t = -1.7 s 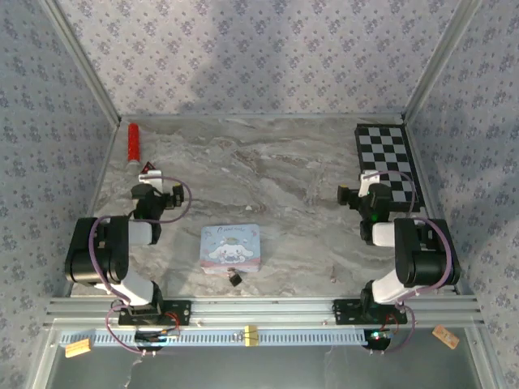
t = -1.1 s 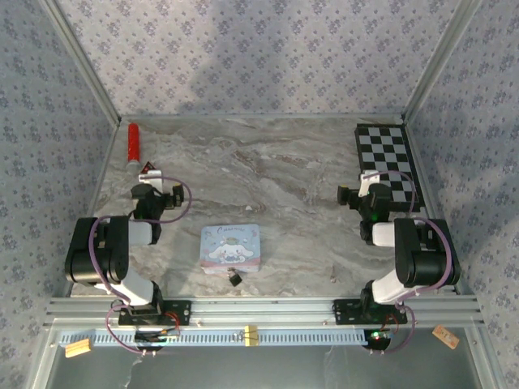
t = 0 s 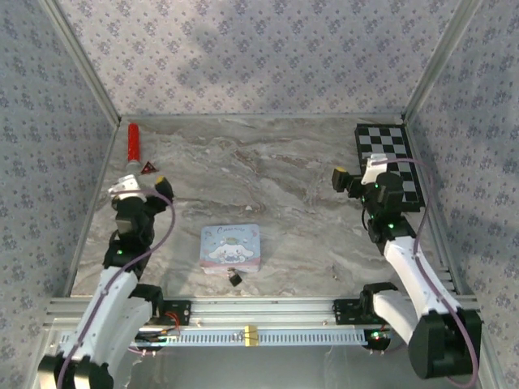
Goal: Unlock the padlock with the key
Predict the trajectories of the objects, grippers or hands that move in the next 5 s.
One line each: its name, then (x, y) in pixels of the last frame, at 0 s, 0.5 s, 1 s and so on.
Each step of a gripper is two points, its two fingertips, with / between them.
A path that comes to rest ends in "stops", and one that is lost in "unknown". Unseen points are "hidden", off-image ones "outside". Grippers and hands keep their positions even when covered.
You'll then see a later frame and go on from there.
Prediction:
robot's left gripper: (127, 189)/(156, 177) (122, 217)/(144, 199) (170, 222)/(194, 210) (171, 210)/(195, 200) (168, 213)/(192, 202) (168, 213)/(192, 202) (168, 212)/(192, 202) (168, 213)/(192, 202) (175, 211)/(199, 200) (209, 201)/(228, 192) (228, 198)/(237, 183)
robot's right gripper: (341, 166)/(371, 166) (356, 183)/(377, 199) (324, 222)/(348, 233) (319, 257)/(338, 263) (328, 271)/(341, 275) (330, 274)/(338, 277) (333, 273)/(338, 275) (335, 271)/(336, 272) (320, 242)/(320, 242) (287, 200)/(287, 200) (257, 179)/(258, 179)

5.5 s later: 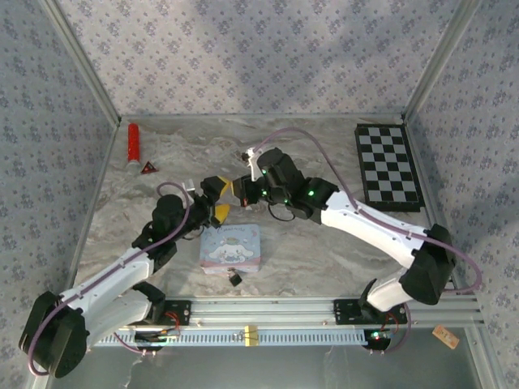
small metal key: hidden (224, 196) (223, 201) (226, 204) (227, 207) (227, 206) (226, 206) (229, 197) (233, 183) (239, 175) (247, 174)
robot's left gripper: (229, 202)/(228, 180) (230, 201)/(224, 177) (230, 201)/(225, 177) (229, 201)/(225, 180) (225, 198)/(222, 181) (225, 198)/(223, 186) (224, 197)/(224, 191) (223, 196)/(223, 195) (216, 169)/(217, 169) (231, 161)/(232, 161) (242, 165)/(243, 165)
robot's right gripper: (233, 181)/(233, 181) (224, 186)/(224, 186) (222, 192)/(222, 192) (231, 200)/(231, 200) (231, 201)/(231, 201) (230, 201)/(231, 201) (230, 201)/(231, 201) (231, 200)/(233, 199) (262, 191)/(275, 193) (261, 187)/(268, 188) (259, 181)/(262, 180)

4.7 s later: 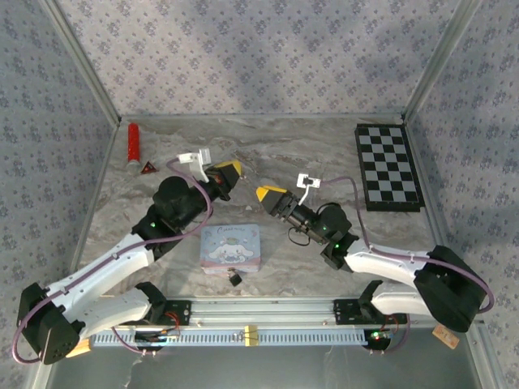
small metal key: (243, 175) (249, 173) (252, 173) (251, 174) (251, 176) (249, 176) (248, 177) (251, 180) (269, 192) (284, 202) (287, 208)
robot's left gripper: (237, 161)/(237, 161) (243, 163)/(244, 163) (247, 165)/(247, 165) (247, 166)/(247, 166) (247, 166)/(247, 166) (245, 166)/(245, 166) (244, 167)/(244, 167) (243, 166)/(244, 166) (210, 179)/(227, 173) (185, 230)/(216, 226) (194, 253)/(224, 252)
robot's right gripper: (260, 186)/(265, 185) (257, 178)/(258, 178) (254, 175)/(254, 174) (254, 172)/(254, 172) (253, 172)/(252, 172) (253, 172)/(252, 172) (251, 174)/(250, 174) (250, 175)/(250, 175) (266, 179)/(266, 179) (290, 202)/(290, 202) (292, 207)/(293, 207)

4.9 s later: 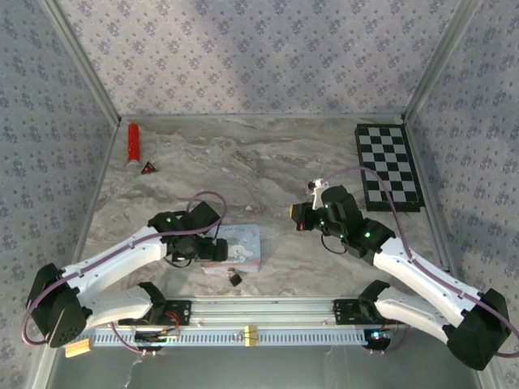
blue and pink cartoon tin box: (230, 248) (242, 241) (247, 215) (250, 204) (252, 194) (253, 188) stops
small black padlock: (234, 278) (240, 271) (247, 242) (249, 231) (250, 220) (251, 213) stops
robot's left gripper: (190, 252)/(221, 252) (209, 248)/(236, 244) (216, 225)/(240, 217) (222, 198)/(245, 189) (214, 196)/(240, 189) (225, 219)/(244, 219) (241, 215)/(255, 217) (244, 211)/(255, 212) (248, 209)/(257, 210) (251, 209)/(258, 210) (255, 210)/(259, 211)

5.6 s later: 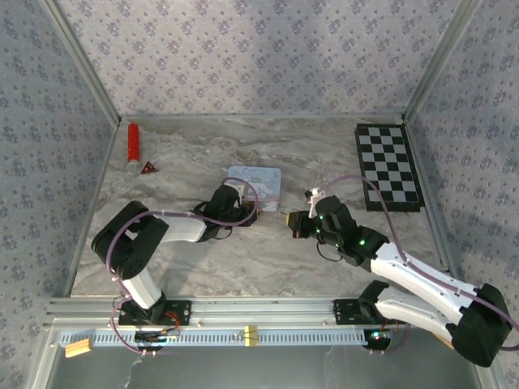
small metal key: (284, 214) (282, 217) (280, 220) (274, 220) (277, 223) (272, 217) (270, 215) (267, 211) (264, 208) stops
small black padlock: (252, 212) (250, 214) (247, 216) (252, 214) (256, 205) (255, 202) stops
robot's left gripper: (255, 210)/(258, 210) (254, 208)/(256, 208) (248, 215)/(251, 215) (254, 212)/(256, 212) (257, 204)/(259, 203) (255, 201)/(256, 200) stops
robot's right gripper: (288, 214)/(288, 214) (283, 221)/(283, 221) (284, 219)/(285, 219) (278, 220)/(278, 220) (280, 221)/(280, 221) (277, 216)/(277, 216) (274, 214)/(274, 214) (270, 210)/(270, 210) (268, 206)/(268, 206) stops

